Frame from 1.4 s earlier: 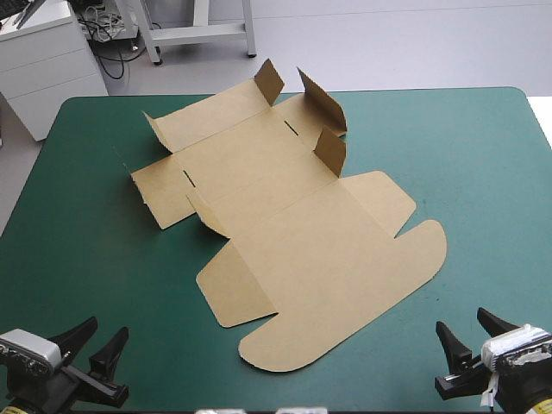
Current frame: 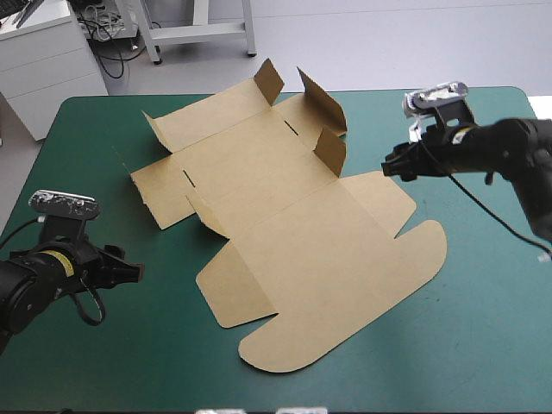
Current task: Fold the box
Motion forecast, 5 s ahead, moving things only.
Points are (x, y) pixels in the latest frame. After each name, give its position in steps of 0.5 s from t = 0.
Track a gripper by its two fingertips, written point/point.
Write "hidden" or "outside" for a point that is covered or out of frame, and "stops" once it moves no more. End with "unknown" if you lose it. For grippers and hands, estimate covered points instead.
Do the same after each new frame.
brown cardboard box: (291, 220) (291, 220) (291, 220) (291, 220) (296, 219) (301, 218) (300, 225) (298, 234) (287, 254) (287, 265) (287, 269)
left gripper: (119, 252)/(136, 272) (118, 254)/(135, 274) (117, 257)/(135, 277) (116, 260)/(134, 279) (116, 260)/(133, 279) (116, 260)/(133, 279) (114, 259)/(132, 281) stops
right gripper: (401, 179)/(392, 158) (377, 169)/(368, 150) (353, 160)/(344, 143) (329, 151)/(320, 135) (330, 152)/(324, 141) (331, 153)/(328, 147) (321, 154)/(319, 149) (308, 155)/(308, 150) (286, 171)/(286, 166) (288, 184)/(288, 172) (295, 163)/(288, 145)

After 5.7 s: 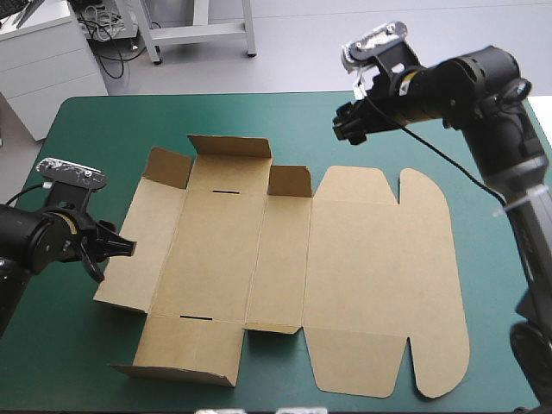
brown cardboard box: (287, 269) (287, 269) (287, 269) (287, 269) (287, 269) (294, 266) (307, 254) (310, 259) (302, 263) (297, 267) (304, 272)
left gripper: (113, 228)/(128, 249) (99, 231)/(105, 250) (91, 239)/(88, 255) (113, 263)/(93, 278) (132, 262)/(112, 275) (150, 254)/(146, 259) (174, 220)/(170, 225) (202, 183)/(198, 187) (228, 155)/(226, 160) (249, 138)/(249, 142) (257, 151)/(257, 156)
right gripper: (353, 141)/(340, 112) (409, 234)/(398, 200) (457, 312)/(448, 275) (464, 320)/(454, 281) (464, 320)/(454, 281) (465, 318)/(455, 279) (465, 317)/(459, 277) (473, 308)/(472, 267) (493, 287)/(504, 248) (505, 258)/(524, 221) (488, 200)/(506, 170)

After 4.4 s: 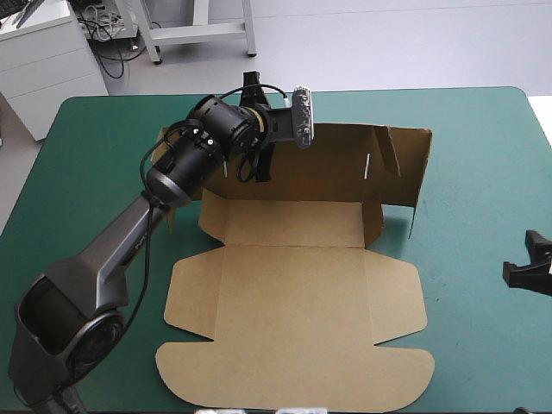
brown cardboard box: (296, 266) (303, 271) (310, 275) (313, 278) (313, 278) (313, 278) (313, 278) (312, 279) stops
left gripper: (248, 135)/(248, 139) (256, 148)/(256, 153) (264, 162)/(264, 167) (267, 169)/(267, 175) stops
right gripper: (509, 272)/(528, 233) (492, 213)/(510, 181) (475, 154)/(492, 130) (467, 115)/(479, 99) (437, 122)/(440, 113) (421, 133)/(420, 126) (418, 145)/(416, 138) (414, 157)/(412, 151) (403, 199)/(402, 192) (388, 212)/(392, 205) (374, 210)/(393, 199)

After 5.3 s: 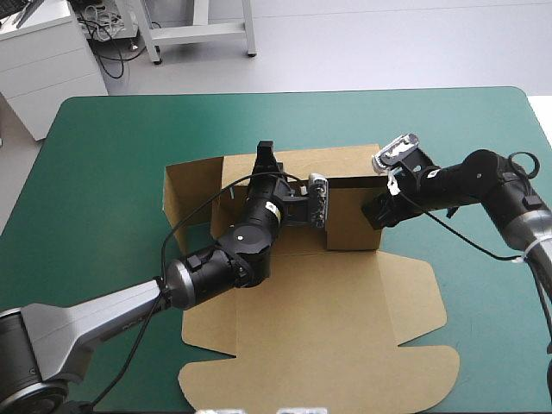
brown cardboard box: (307, 279) (305, 279) (298, 281) (311, 289) (317, 292) (317, 290) (331, 281) (342, 271) (341, 260) (337, 245) (335, 239)
left gripper: (267, 169)/(267, 175) (264, 167)/(264, 173) (265, 168)/(265, 176) (292, 186)/(297, 232) (280, 161)/(305, 225) (189, 135)/(210, 176) (121, 167)/(125, 182) (107, 193)/(107, 201) stops
right gripper: (362, 209)/(386, 196) (364, 201)/(385, 196) (370, 200)/(381, 197) (370, 199)/(381, 196) (371, 196)/(381, 194) (373, 194)/(382, 191) (389, 185)/(396, 182) (397, 166)/(403, 164) (388, 149)/(395, 146) (373, 137)/(385, 135) (366, 136)/(381, 132)

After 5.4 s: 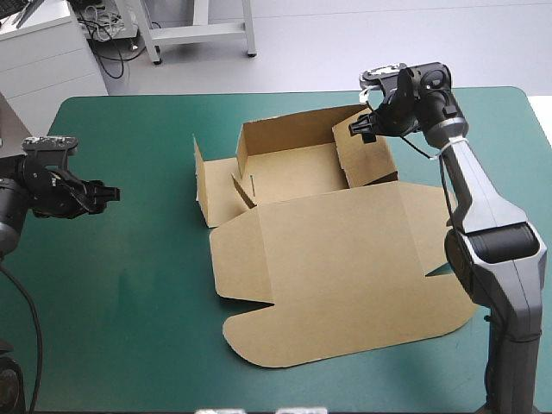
brown cardboard box: (335, 239) (335, 239) (333, 241) (333, 220) (334, 193) (331, 179) (331, 184) (337, 190) (340, 190) (335, 190) (334, 191)
left gripper: (108, 192)/(108, 201) (108, 192)/(108, 201) (108, 193)/(108, 202) (108, 193)/(108, 201) (126, 189)/(126, 196) (160, 168)/(160, 174) (189, 141)/(189, 147) (216, 116)/(216, 122) (235, 82)/(235, 88) (240, 68)/(240, 75) (235, 77)/(235, 84)
right gripper: (364, 141)/(381, 134) (362, 155)/(385, 147) (375, 152)/(382, 149) (390, 128)/(396, 125) (406, 100)/(412, 97) (411, 85)/(417, 83) (406, 90)/(413, 88) (404, 98)/(411, 97) stops

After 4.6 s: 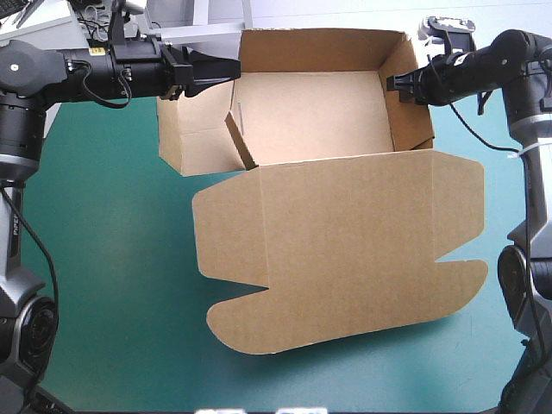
left gripper: (241, 66)/(241, 73) (236, 80)/(235, 87) (236, 82)/(234, 94) (203, 61)/(207, 89) (149, 39)/(162, 81) (41, 35)/(68, 77) (62, 111)/(74, 133) (89, 167)/(90, 173) (151, 149)/(151, 154) (207, 129)/(207, 135) (219, 113)/(219, 119)

